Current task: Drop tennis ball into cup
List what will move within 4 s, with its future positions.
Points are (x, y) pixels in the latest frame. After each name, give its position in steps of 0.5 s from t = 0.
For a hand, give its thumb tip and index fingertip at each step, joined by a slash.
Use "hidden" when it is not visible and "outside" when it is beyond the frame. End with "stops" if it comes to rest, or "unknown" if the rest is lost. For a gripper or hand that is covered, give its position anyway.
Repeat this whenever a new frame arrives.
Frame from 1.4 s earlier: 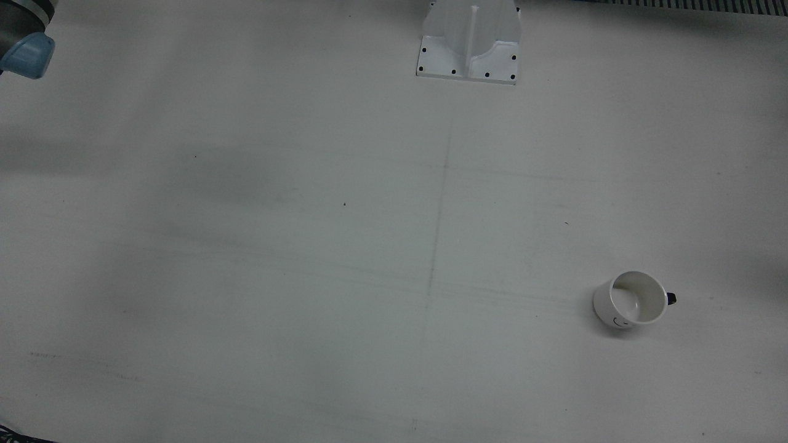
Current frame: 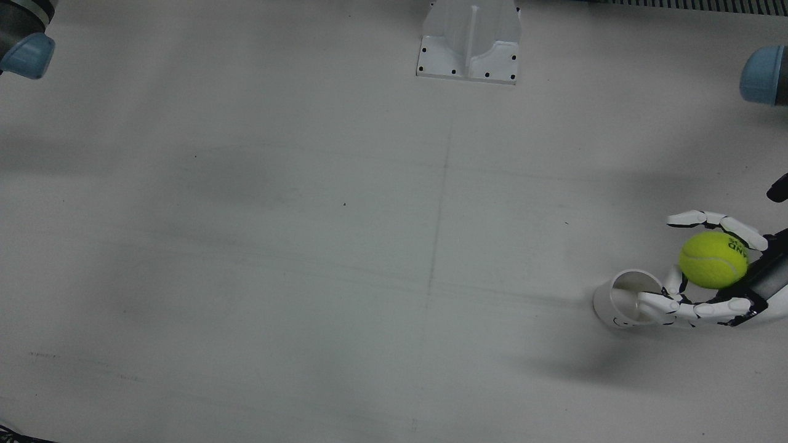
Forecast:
yellow tennis ball: (714, 260) (705, 262) (697, 264) (675, 277) (650, 291) (632, 302) stops
five-fingered robot hand: (669, 221)/(639, 297) (660, 227)/(634, 297) (651, 233)/(630, 298) (648, 232)/(637, 318) (645, 229)/(647, 342) (643, 228)/(654, 361) outside outside outside

